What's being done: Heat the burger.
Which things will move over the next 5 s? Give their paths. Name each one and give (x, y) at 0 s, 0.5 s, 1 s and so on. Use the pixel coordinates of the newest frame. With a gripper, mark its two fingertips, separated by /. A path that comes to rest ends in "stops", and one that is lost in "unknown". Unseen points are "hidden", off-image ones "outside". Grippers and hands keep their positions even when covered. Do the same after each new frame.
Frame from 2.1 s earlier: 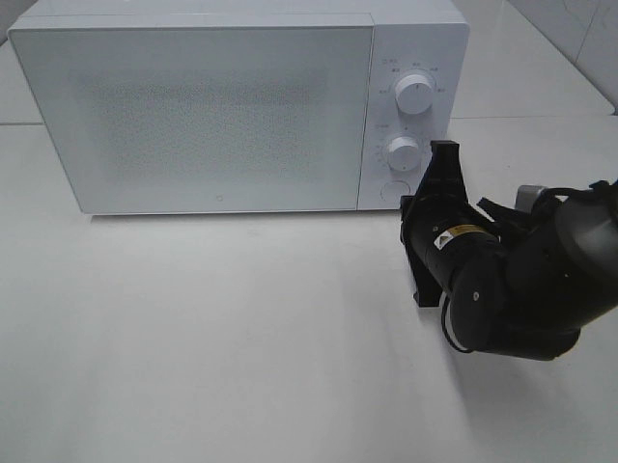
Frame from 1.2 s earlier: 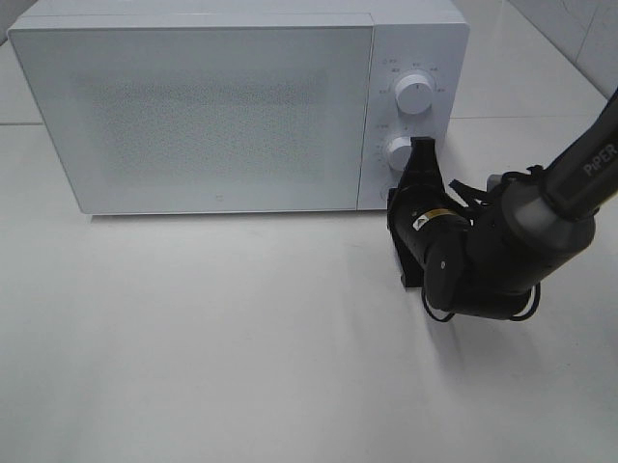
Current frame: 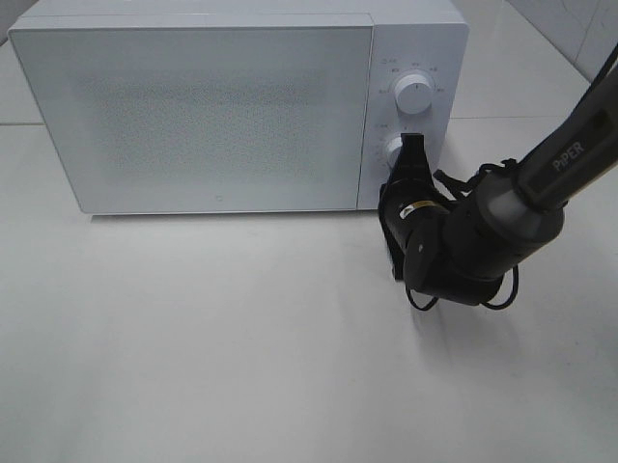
white microwave door: (206, 123) (178, 169) (135, 198) stops
right gripper: (389, 187)/(389, 193) (389, 185)/(389, 191) (389, 185)/(389, 191) (393, 190)/(393, 196) (396, 195)/(396, 201) (379, 219)/(381, 224) (389, 252)/(394, 257) (408, 251)/(416, 257) (437, 252)/(449, 264) (435, 229)/(437, 256) (419, 217)/(396, 242)

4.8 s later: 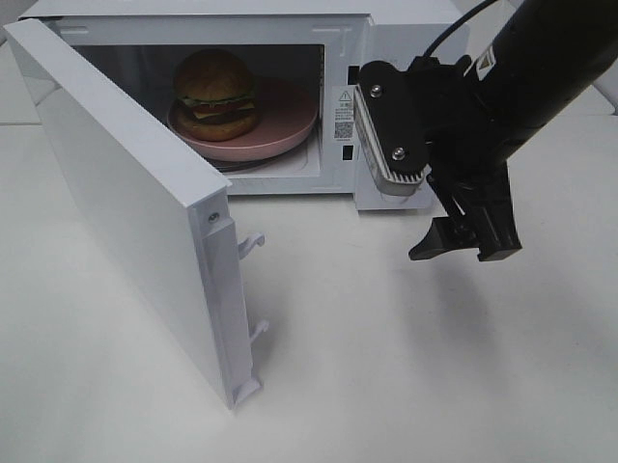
pink plate: (243, 120) (243, 120) (243, 120) (243, 120) (243, 120) (243, 120) (243, 120) (243, 120) (240, 120) (227, 126) (227, 132)
burger: (215, 95) (215, 95) (215, 95) (215, 95) (215, 95) (215, 95) (215, 95) (215, 95) (211, 97) (194, 105) (190, 115)
right gripper: (435, 228)/(411, 256) (396, 202)/(374, 222) (343, 174)/(326, 191) (297, 174)/(284, 189) (268, 171)/(260, 191) (253, 159)/(248, 187) (247, 153)/(244, 179) (247, 154)/(245, 171) (248, 156)/(245, 167) (252, 163)/(249, 177) (264, 165)/(262, 176)

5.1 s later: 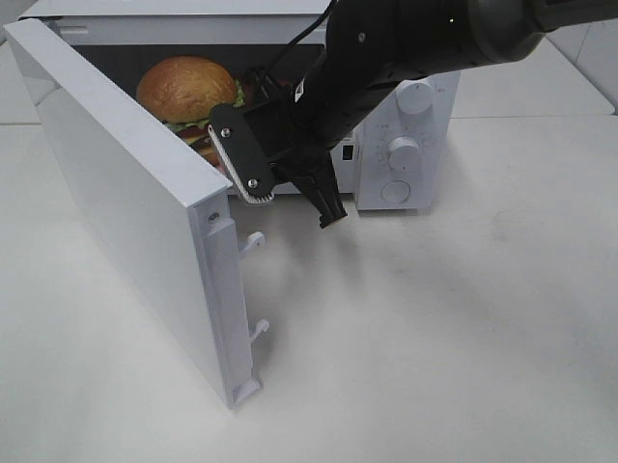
pink plate: (228, 129) (238, 148) (269, 163) (312, 188) (362, 209) (433, 231) (527, 226) (565, 210) (603, 194) hidden hidden
burger: (190, 112) (202, 132) (234, 144) (274, 165) (325, 177) (385, 193) (473, 180) hidden hidden hidden hidden
right gripper: (266, 163)/(264, 174) (284, 182)/(284, 193) (317, 204)/(319, 216) (363, 234)/(368, 249) (408, 274)/(418, 295) (481, 308)/(492, 330) (567, 306)/(577, 332) outside outside outside (616, 347)/(616, 367)

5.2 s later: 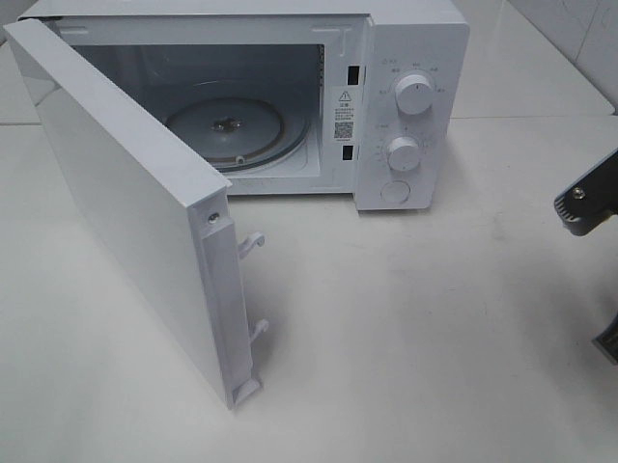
right gripper: (616, 347)/(616, 367) (608, 353)/(604, 372) (598, 359)/(590, 377) (589, 364)/(576, 381) (593, 357)/(566, 374) (599, 350)/(567, 371) outside outside outside outside outside

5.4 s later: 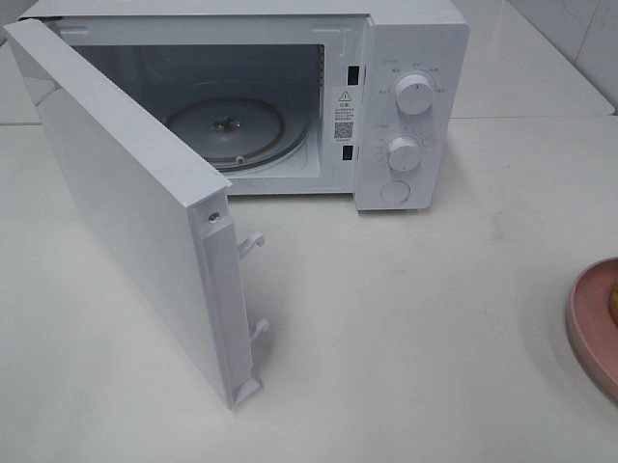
white microwave door: (133, 200) (133, 200) (133, 200) (133, 200) (133, 200) (133, 200) (133, 200) (133, 200) (133, 200) (171, 166) (202, 138)
left gripper: outside outside outside outside outside outside outside outside (78, 159)/(81, 166) (152, 137)/(156, 141) (222, 116)/(227, 119)

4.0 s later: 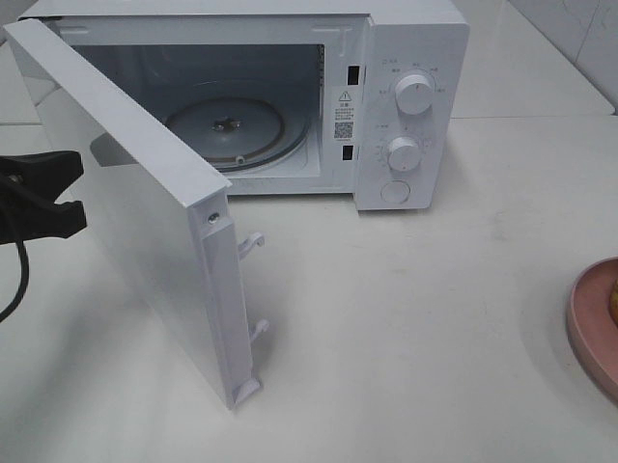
white microwave door: (133, 200) (171, 166) (202, 138) (206, 126) stops
left gripper: (78, 159)/(81, 166) (152, 137)/(156, 141) (222, 116)/(227, 119) (280, 103)/(285, 106) (284, 115)/(290, 117) (299, 128)/(305, 130) (243, 170)/(250, 173) (187, 212)/(195, 216) outside outside outside

